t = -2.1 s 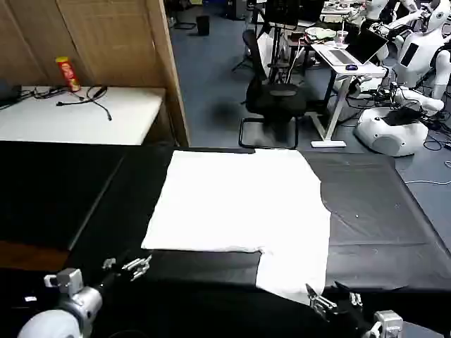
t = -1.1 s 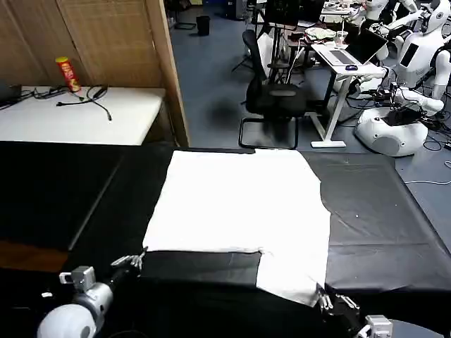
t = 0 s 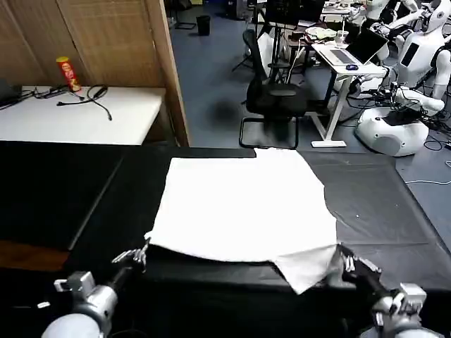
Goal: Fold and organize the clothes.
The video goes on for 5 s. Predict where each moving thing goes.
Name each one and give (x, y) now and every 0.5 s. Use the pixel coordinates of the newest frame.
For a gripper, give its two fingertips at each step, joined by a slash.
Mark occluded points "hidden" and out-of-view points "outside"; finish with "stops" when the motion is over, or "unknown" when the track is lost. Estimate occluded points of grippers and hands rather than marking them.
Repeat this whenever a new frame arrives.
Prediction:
white printed T-shirt: (249, 213) (248, 200) (247, 195) (247, 195) (247, 195) (248, 198) (248, 216) (248, 224) stops
robot's left gripper: (153, 237)/(153, 237) (157, 219)/(157, 219) (150, 202)/(172, 202) (146, 209)/(168, 210) (160, 228)/(160, 228) (159, 232)/(159, 232) (150, 249)/(153, 250) (125, 274)/(152, 276) (130, 215)/(154, 215) (151, 174)/(171, 173) (168, 175)/(172, 175)
robot's right gripper: (342, 229)/(342, 229) (332, 197)/(332, 197) (308, 195)/(329, 194) (316, 214)/(338, 211) (327, 227)/(333, 227) (336, 235)/(337, 235) (334, 260)/(347, 259) (328, 259)/(355, 256) (325, 181)/(350, 177) (298, 163)/(318, 161) (292, 168)/(311, 167)

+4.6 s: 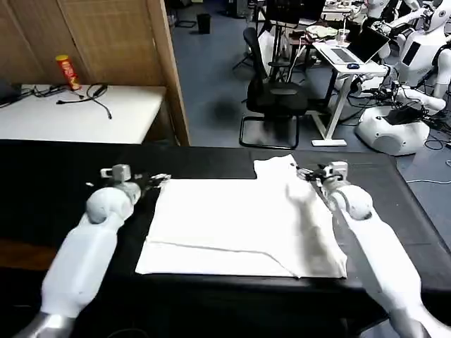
white printed T-shirt: (247, 225) (247, 225) (246, 225) (244, 223) (243, 230) (241, 239) (241, 241) (241, 241) (241, 237) (240, 233) (239, 230)
robot's left gripper: (155, 172)/(174, 171) (170, 177)/(172, 177) (171, 179)/(171, 179) (167, 173)/(167, 173) (160, 186)/(160, 186) (154, 211)/(154, 211) (139, 225)/(162, 233) (140, 212)/(163, 215) (158, 217)/(159, 216) (161, 215)/(161, 215) (148, 202)/(168, 202)
robot's right gripper: (296, 163)/(315, 161) (292, 168)/(310, 168) (297, 167)/(297, 167) (303, 160)/(303, 160) (321, 177)/(321, 177) (326, 214)/(326, 214) (315, 226)/(338, 220) (317, 197)/(340, 194) (314, 199)/(321, 199) (316, 198)/(316, 198) (306, 192)/(327, 192)

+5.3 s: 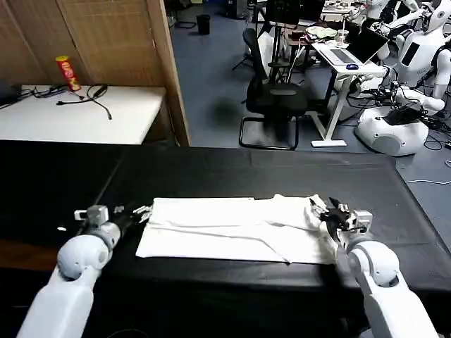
white printed T-shirt: (238, 229) (238, 229) (239, 229) (216, 227) (196, 226) (211, 225) (223, 227) (232, 227) stops
robot's left gripper: (137, 201)/(158, 200) (146, 217)/(167, 216) (162, 224)/(162, 224) (142, 212)/(142, 212) (116, 206)/(116, 206) (207, 211)/(207, 211) (253, 214)/(253, 214) (260, 210)/(283, 213) (243, 183)/(266, 183) (186, 192)/(208, 196) (180, 197)/(202, 201)
robot's right gripper: (310, 195)/(332, 194) (305, 196)/(327, 194) (305, 193)/(328, 190) (308, 190)/(332, 189) (305, 192)/(329, 191) (315, 197)/(339, 196) (319, 199)/(343, 198) (311, 199)/(335, 197) (272, 206)/(294, 197) (234, 239)/(251, 221) (237, 237)/(241, 232)

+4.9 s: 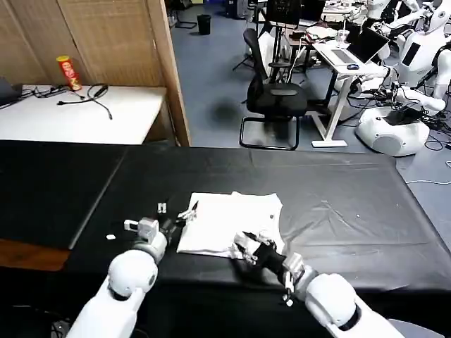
white printed T-shirt: (232, 226) (234, 226) (235, 227) (235, 227) (235, 227) (219, 221) (192, 213) (165, 204) (167, 207) (178, 213) (187, 218)
robot's left gripper: (180, 196)/(202, 201) (177, 198)/(199, 202) (176, 202)/(198, 205) (186, 212)/(203, 212) (196, 222)/(199, 222) (190, 213)/(190, 213) (127, 190)/(127, 190) (141, 179)/(141, 179) (210, 198)/(233, 207) (203, 199)/(226, 208) (188, 200)/(212, 208)
robot's right gripper: (234, 239)/(240, 232) (250, 232)/(251, 231) (269, 253)/(291, 241) (277, 242)/(302, 237) (276, 233)/(300, 229) (280, 226)/(305, 222) (279, 221)/(303, 218) (278, 225)/(302, 222) (267, 231)/(290, 228) (243, 222)/(264, 219) (232, 216)/(234, 216)

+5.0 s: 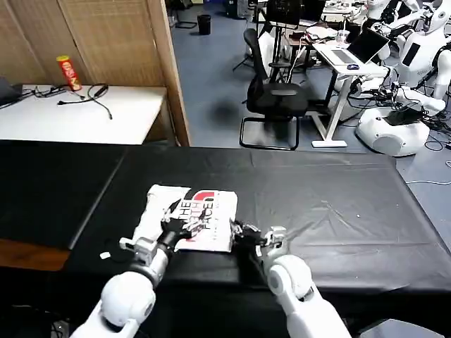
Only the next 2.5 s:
white printed T-shirt: (187, 218) (220, 223) (233, 224) stops
robot's left gripper: (188, 200)/(212, 208) (176, 206)/(200, 212) (167, 210)/(191, 214) (151, 223)/(177, 227) (135, 254)/(163, 256) (132, 259)/(159, 262)
robot's right gripper: (232, 216)/(234, 216) (252, 221)/(254, 221) (279, 212)/(301, 205) (296, 216)/(323, 210) (318, 261)/(349, 260) (315, 282)/(346, 280)

